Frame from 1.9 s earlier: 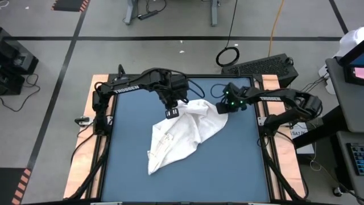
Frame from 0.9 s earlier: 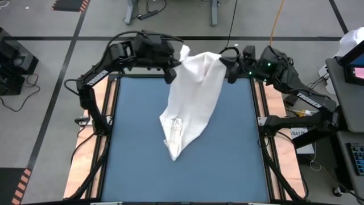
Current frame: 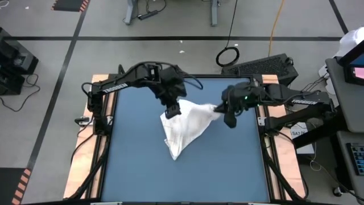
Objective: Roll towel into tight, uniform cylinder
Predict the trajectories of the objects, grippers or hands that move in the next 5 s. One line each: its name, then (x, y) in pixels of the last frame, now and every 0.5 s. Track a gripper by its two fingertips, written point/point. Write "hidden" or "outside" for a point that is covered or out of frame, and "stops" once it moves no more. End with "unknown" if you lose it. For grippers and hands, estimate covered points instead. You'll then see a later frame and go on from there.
robot's left gripper: (179, 108)/(180, 113) (188, 105)/(189, 115) (182, 120)/(182, 128) (187, 120)/(186, 129) (191, 125)/(188, 133) (191, 122)/(191, 123) (186, 95)/(186, 96) (186, 101)/(186, 102) (187, 100)/(187, 101) (189, 94)/(189, 94) (193, 92)/(193, 92)
robot's right gripper: (214, 111)/(214, 111) (218, 127)/(218, 127) (218, 128)/(218, 128) (223, 122)/(223, 122) (226, 120)/(226, 120) (226, 118)/(226, 118) (219, 122)/(219, 120) (212, 119)/(217, 113) (197, 113)/(201, 108) (192, 110)/(194, 105) (195, 105)/(196, 98)

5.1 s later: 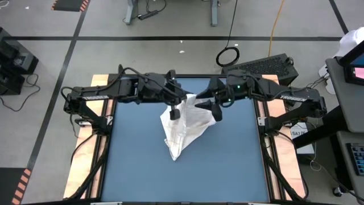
white towel: (187, 121) (187, 124) (187, 124) (190, 121) (194, 120) (197, 119) (199, 118) (199, 116) (199, 112) (196, 106) (196, 104)
robot's left gripper: (193, 94)/(193, 94) (195, 103)/(195, 103) (195, 102)/(195, 102) (176, 107)/(181, 114) (184, 111)/(189, 119) (188, 106)/(193, 115) (193, 112)/(194, 122) (197, 108)/(198, 116) (196, 101)/(196, 102) (180, 90)/(180, 90) (163, 79)/(164, 83)
robot's right gripper: (195, 105)/(196, 98) (198, 103)/(197, 96) (194, 108)/(194, 107) (200, 96)/(200, 96) (206, 88)/(206, 88) (210, 84)/(210, 84) (214, 82)/(214, 82) (216, 79)/(216, 79) (218, 82)/(218, 82) (213, 65)/(213, 65) (208, 66)/(208, 66)

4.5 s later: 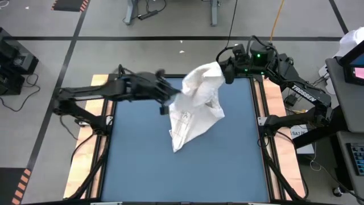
white towel: (196, 106) (196, 104) (196, 102) (196, 101) (196, 101) (194, 100) (192, 99) (195, 102) (196, 105) (195, 113) (194, 118)
robot's left gripper: (180, 90)/(180, 90) (163, 79)/(164, 83) (181, 79)/(182, 88) (187, 77)/(186, 84) (189, 71)/(189, 75) (174, 76)/(174, 76) (163, 94)/(163, 94) (163, 98)/(163, 104) (170, 68)/(172, 77) (185, 84)/(184, 92) (196, 101)/(193, 108)
robot's right gripper: (213, 65)/(213, 65) (208, 66)/(208, 66) (205, 64)/(205, 64) (204, 64)/(204, 64) (204, 66)/(204, 66) (205, 65)/(205, 65) (205, 63)/(205, 63) (204, 66)/(204, 66) (202, 71)/(202, 71) (198, 96)/(198, 96) (199, 105)/(199, 105)

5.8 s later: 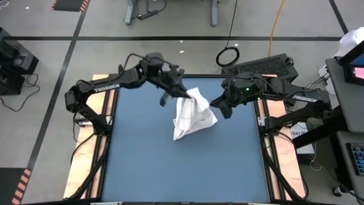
white towel: (193, 114) (186, 106) (181, 101) (181, 99) (180, 99) (179, 99) (179, 102) (180, 106) (180, 108) (183, 106) (193, 106)
robot's left gripper: (191, 97)/(191, 97) (179, 81)/(178, 81) (177, 73)/(177, 74) (177, 72)/(176, 73) (177, 72)/(176, 73) (171, 70)/(170, 71) (171, 73)/(170, 73) (174, 86)/(173, 87) (175, 85)/(174, 86) (177, 84)/(177, 86) (175, 78)/(177, 84)
robot's right gripper: (210, 105)/(211, 103) (199, 111)/(200, 108) (185, 115)/(187, 112) (183, 110)/(186, 107) (182, 105)/(183, 104) (190, 101)/(190, 101) (189, 106)/(189, 106) (193, 107)/(193, 106) (190, 104)/(192, 104) (196, 106)/(196, 106) (219, 93)/(219, 93)

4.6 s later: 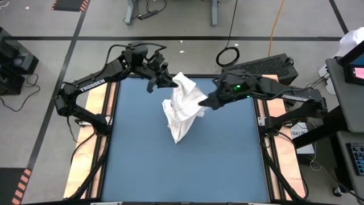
white towel: (184, 105) (195, 106) (203, 106) (205, 105) (205, 104) (205, 95) (204, 97) (192, 112) (183, 116) stops
robot's left gripper: (178, 83)/(177, 85) (174, 80)/(177, 86) (175, 104)/(178, 108) (176, 116)/(181, 121) (182, 114)/(182, 114) (178, 91)/(178, 91) (170, 95)/(170, 96) (165, 103)/(166, 103) (158, 105)/(161, 111) (165, 108)/(168, 116) (167, 113)/(170, 119)
robot's right gripper: (200, 104)/(200, 104) (222, 89)/(222, 89) (231, 77)/(231, 77) (233, 75)/(233, 75) (232, 77)/(232, 77) (232, 73)/(232, 73) (231, 75)/(231, 75) (229, 78)/(229, 78) (214, 87)/(214, 87) (215, 92)/(215, 92) (216, 92)/(216, 92)

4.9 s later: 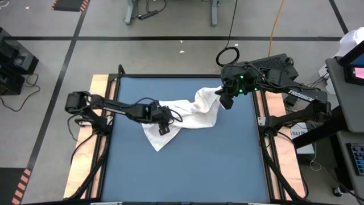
white towel: (182, 117) (182, 117) (183, 117) (183, 117) (183, 115) (183, 115) (184, 115) (187, 116) stops
robot's left gripper: (166, 113)/(169, 121) (169, 111)/(169, 111) (164, 121)/(166, 127) (165, 115)/(167, 124) (167, 112)/(167, 113) (163, 112)/(164, 114) (161, 119)/(162, 122) (148, 115)/(150, 121) (150, 114)/(152, 121) (145, 95)/(147, 101) (165, 100)/(164, 107)
robot's right gripper: (216, 92)/(216, 92) (216, 93)/(216, 93) (217, 94)/(217, 94) (217, 94)/(217, 94) (218, 94)/(218, 94) (222, 98)/(222, 98) (222, 99)/(222, 99) (226, 102)/(226, 102) (238, 103)/(238, 103) (240, 110)/(240, 110) (228, 107)/(228, 107)

